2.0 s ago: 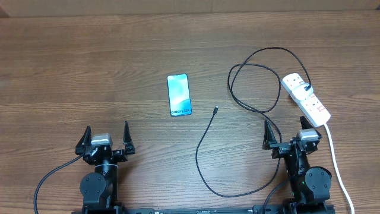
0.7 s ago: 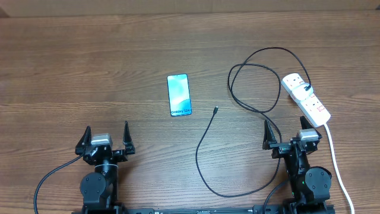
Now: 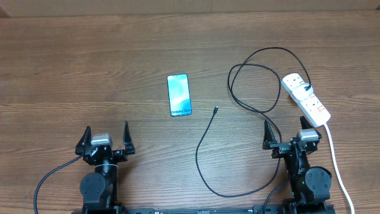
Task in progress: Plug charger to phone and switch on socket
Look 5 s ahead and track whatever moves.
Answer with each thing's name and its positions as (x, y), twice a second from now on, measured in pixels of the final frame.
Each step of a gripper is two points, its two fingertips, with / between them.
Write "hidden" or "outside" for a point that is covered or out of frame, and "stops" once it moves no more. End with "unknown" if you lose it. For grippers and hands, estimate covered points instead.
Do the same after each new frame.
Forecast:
robot's left gripper: (90, 128)/(123, 124) (90, 128)/(123, 124) (90, 128)/(123, 124) (90, 128)/(123, 124) (73, 120)/(112, 115) (52, 128)/(97, 121) (64, 109)/(115, 117) (94, 67)/(135, 81) (141, 66)/(169, 62) (152, 76)/(182, 70) (161, 87)/(190, 83)

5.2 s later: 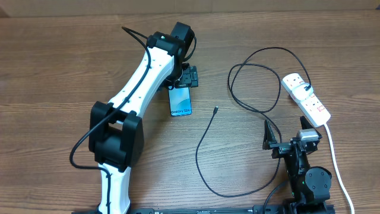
robot's left gripper: (162, 88)/(190, 85) (164, 91)/(190, 88) (168, 95)/(193, 92) (168, 96)/(193, 93) (167, 96)/(192, 93) (166, 97)/(192, 94) (164, 97)/(190, 94) (166, 97)/(188, 94) stops

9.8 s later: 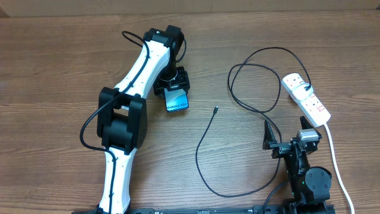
blue-screen smartphone: (175, 90) (173, 93) (175, 100) stops
robot's left gripper: (166, 96)/(185, 92) (164, 98)/(183, 95) (161, 102)/(187, 99) (162, 100)/(187, 97) (162, 101)/(187, 98) (163, 101)/(186, 98) stops

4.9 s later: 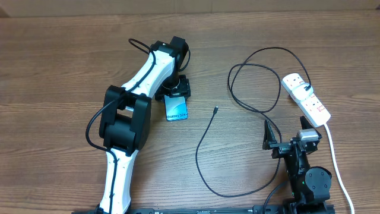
blue-screen smartphone: (175, 100) (174, 101) (172, 101) (168, 100) (182, 93) (191, 82) (194, 71) (189, 70) stops
robot's left gripper: (165, 101)/(184, 98) (166, 101)/(184, 99) (163, 101)/(181, 98) (161, 103)/(179, 97) (177, 102)/(191, 91) (188, 88)/(194, 70) (192, 79)/(194, 60) (189, 77)/(190, 58) stops

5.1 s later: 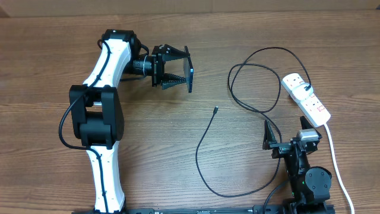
robot's right gripper: (268, 121)/(300, 117) (261, 124)/(293, 110) (256, 132)/(286, 111) (239, 115)/(260, 87) (227, 93)/(251, 84) (179, 94)/(210, 84) (179, 77)/(211, 74) (179, 80)/(201, 76) (181, 78)/(198, 76) (182, 78)/(197, 76) (183, 79)/(194, 77)

